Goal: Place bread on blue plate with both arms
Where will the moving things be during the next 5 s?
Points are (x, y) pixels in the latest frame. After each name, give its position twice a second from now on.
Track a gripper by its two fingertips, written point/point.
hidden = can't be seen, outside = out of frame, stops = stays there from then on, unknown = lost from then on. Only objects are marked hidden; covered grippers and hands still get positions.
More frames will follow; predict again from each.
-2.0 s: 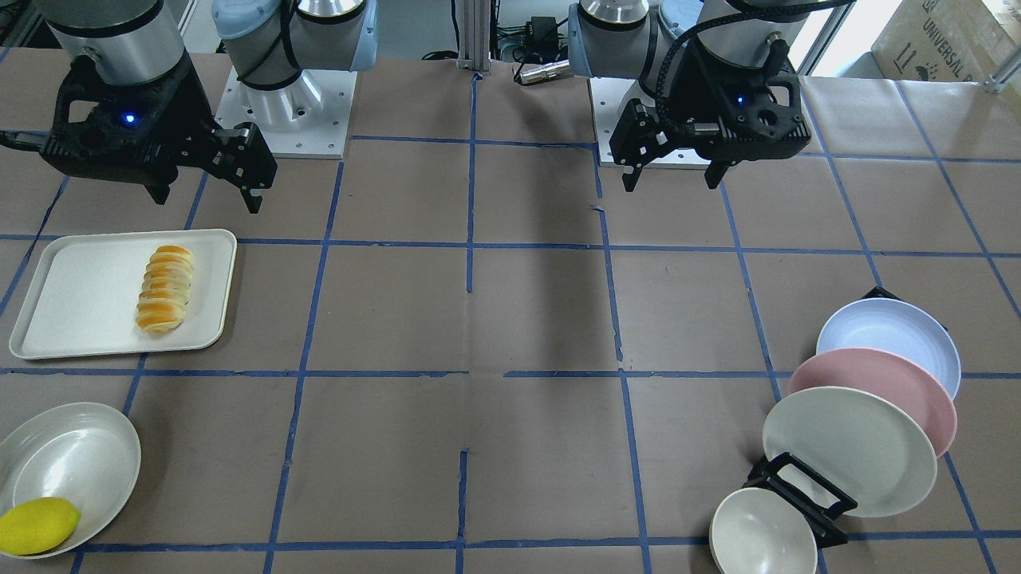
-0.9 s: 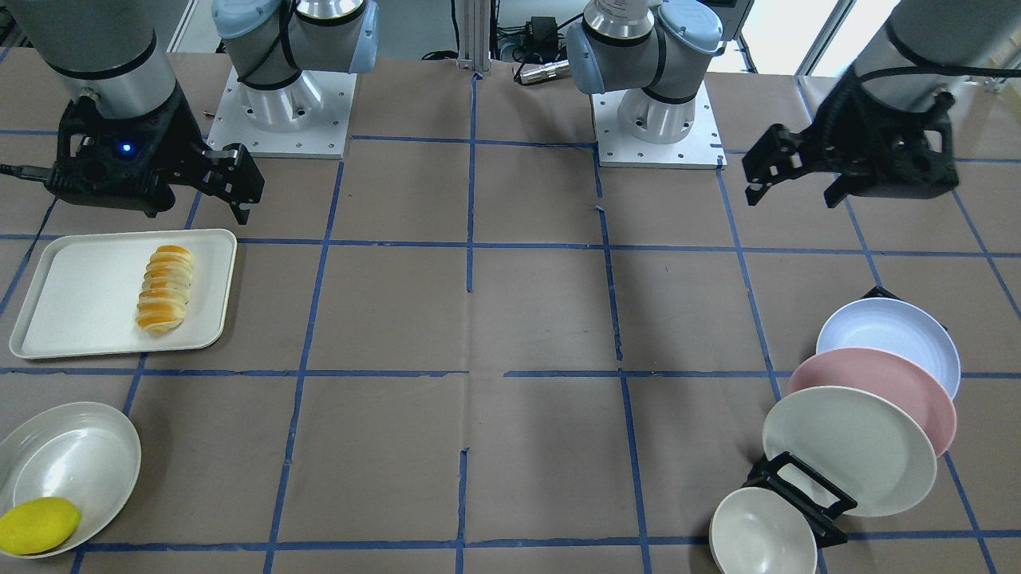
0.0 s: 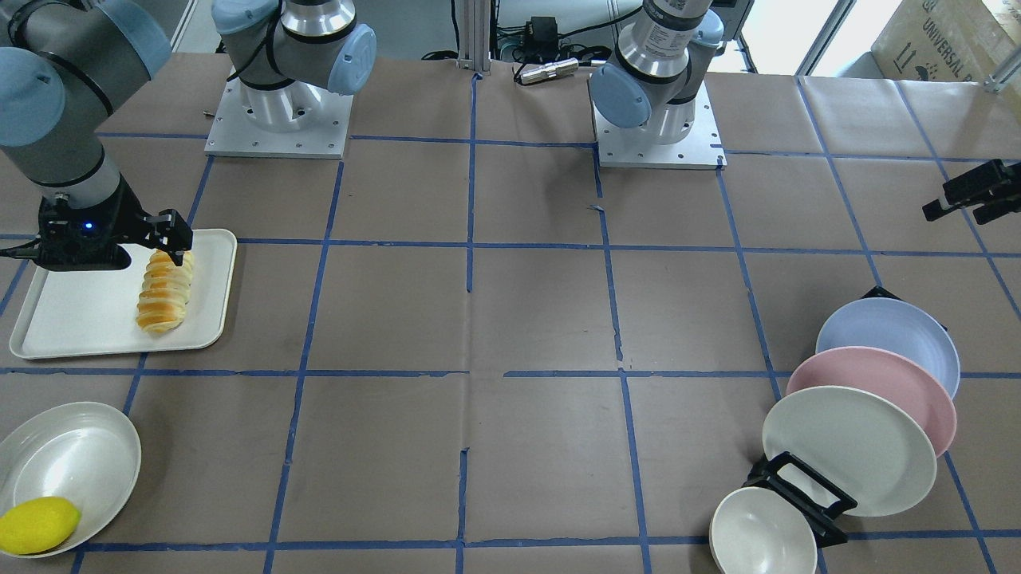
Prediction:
striped bread roll: (166, 287) (166, 287) (166, 287) (167, 287) (169, 286) (170, 285) (158, 283) (146, 281) (130, 262) (124, 245) (140, 239)
blue plate: (889, 351) (889, 351) (889, 351) (888, 350) (888, 347) (889, 340) (905, 297) (922, 254) (829, 208) (715, 195) (617, 246)
robot's left gripper: (975, 219)/(928, 216) (1009, 306)/(972, 303) (984, 377)/(948, 372) (952, 389)/(922, 384) (936, 385)/(917, 382) (936, 372)/(932, 371) (965, 335)/(961, 334) (983, 278)/(979, 277) (923, 204)/(919, 203) (762, 201)/(757, 201) (640, 258)/(635, 258)
robot's right gripper: (179, 263)/(112, 264) (179, 282)/(120, 284) (177, 300)/(123, 304) (191, 299)/(140, 304) (200, 293)/(149, 299) (196, 285)/(151, 291) (183, 288)/(165, 291) (160, 288)/(150, 290) (128, 258)/(117, 259) (123, 249)/(115, 250) (127, 246)/(119, 247)

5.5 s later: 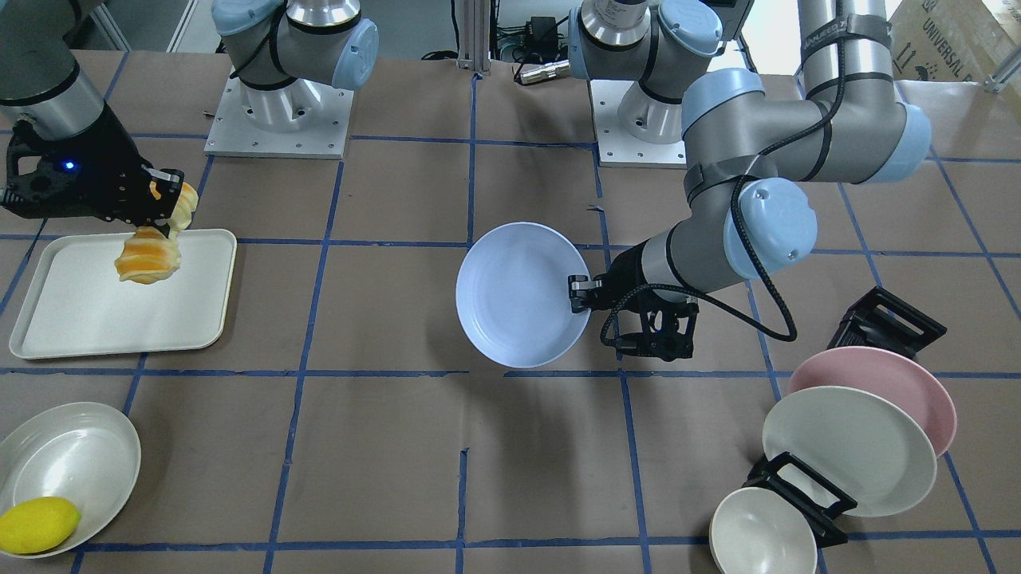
striped bread roll: (156, 233) (182, 239) (207, 245) (231, 250) (239, 250) (329, 300) (401, 346) (424, 347) (448, 348) (459, 350) (448, 352)
blue plate: (523, 295) (500, 318) (477, 341) (457, 362) stops
robot's left gripper: (578, 307)/(573, 306) (540, 326)/(535, 325) (521, 344)/(515, 343) (523, 359)/(503, 357) (575, 346)/(527, 342) (669, 271)/(607, 273) (718, 197)/(649, 203) (726, 190)/(653, 194) (728, 193)/(654, 195) stops
robot's right gripper: (166, 236)/(158, 237) (207, 244)/(199, 245) (231, 251)/(223, 252) (238, 251)/(229, 252) (248, 250)/(240, 251) (332, 282)/(324, 284) (417, 347)/(410, 348) (449, 356)/(442, 356) (462, 344)/(455, 345) (474, 343)/(448, 346) (491, 341)/(432, 349)

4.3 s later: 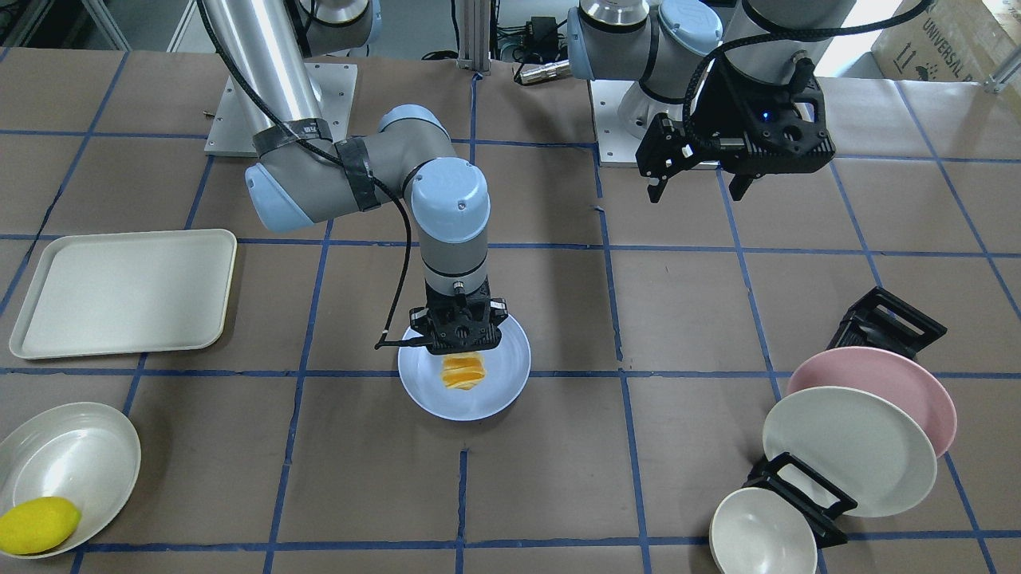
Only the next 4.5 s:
robot's left gripper: (729, 196)/(655, 197) (730, 197)/(656, 199) (731, 196)/(656, 197) (731, 196)/(656, 197) (730, 197)/(656, 198) (730, 195)/(656, 196) (730, 195)/(655, 196) (741, 214)/(665, 216) (741, 230)/(662, 233) (699, 201)/(623, 198)
robot's right gripper: (466, 344)/(455, 345) (487, 340)/(435, 346) (485, 352)/(420, 359) (421, 364)/(345, 365) (315, 325)/(234, 317) (246, 264)/(158, 261) (281, 167)/(195, 170) (284, 145)/(196, 147) (280, 157)/(192, 157) (278, 158)/(189, 158)

